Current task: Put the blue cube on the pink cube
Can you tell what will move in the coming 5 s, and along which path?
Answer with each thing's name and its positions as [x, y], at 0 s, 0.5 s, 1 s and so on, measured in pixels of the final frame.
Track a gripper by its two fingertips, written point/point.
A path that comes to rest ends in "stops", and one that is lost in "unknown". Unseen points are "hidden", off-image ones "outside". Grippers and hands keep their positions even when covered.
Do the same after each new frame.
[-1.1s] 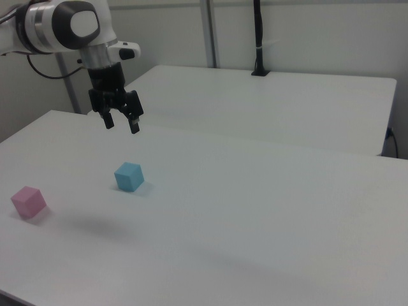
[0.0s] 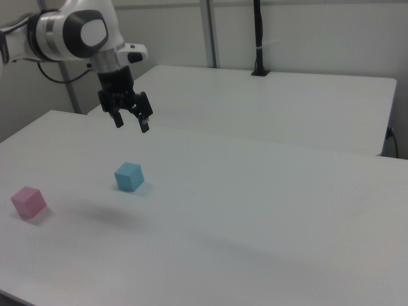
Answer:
blue cube: [129, 177] [129, 177] [129, 177] [127, 174] [114, 155] [88, 156] [54, 169] [21, 183] [21, 185] stops
gripper: [146, 131]/[122, 127] [142, 145]/[119, 142] [130, 168]/[108, 164] [136, 178]/[115, 175] [130, 165]/[117, 163] [66, 154]/[51, 152] [28, 174]/[13, 173] [24, 185]/[9, 185] [27, 191]/[4, 190] [32, 180]/[9, 178] [101, 139]/[77, 135]

